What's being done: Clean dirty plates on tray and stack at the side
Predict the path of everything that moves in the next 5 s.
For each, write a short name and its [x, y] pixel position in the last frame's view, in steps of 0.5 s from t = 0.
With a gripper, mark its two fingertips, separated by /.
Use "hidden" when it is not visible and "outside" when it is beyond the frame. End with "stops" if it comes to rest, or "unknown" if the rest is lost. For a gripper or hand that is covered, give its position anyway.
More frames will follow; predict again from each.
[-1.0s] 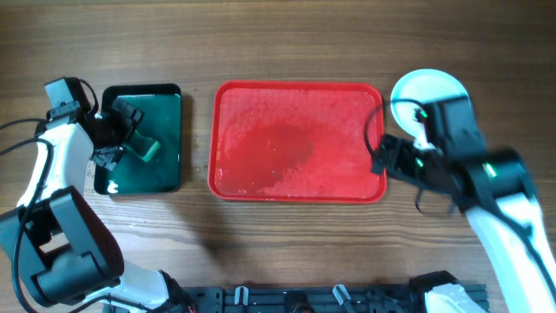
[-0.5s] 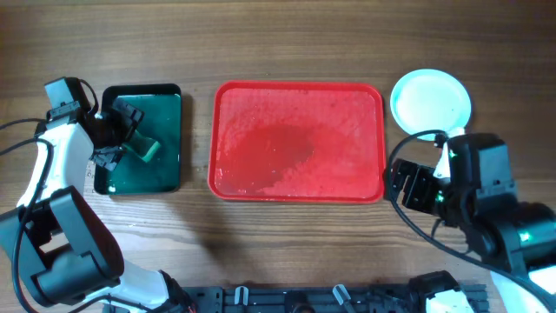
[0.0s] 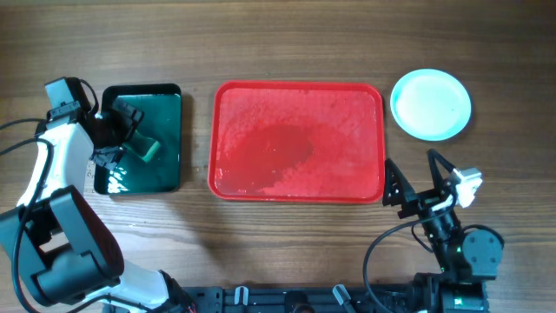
robot's left gripper: [123, 152]/[143, 118] [123, 152]/[143, 118] [123, 152]/[143, 118] [124, 123]/[153, 94] [154, 147]/[199, 150] [144, 158]/[190, 159] [142, 166]/[189, 165] stops
robot's right gripper: [388, 160]/[428, 151] [394, 162]/[440, 156] stops

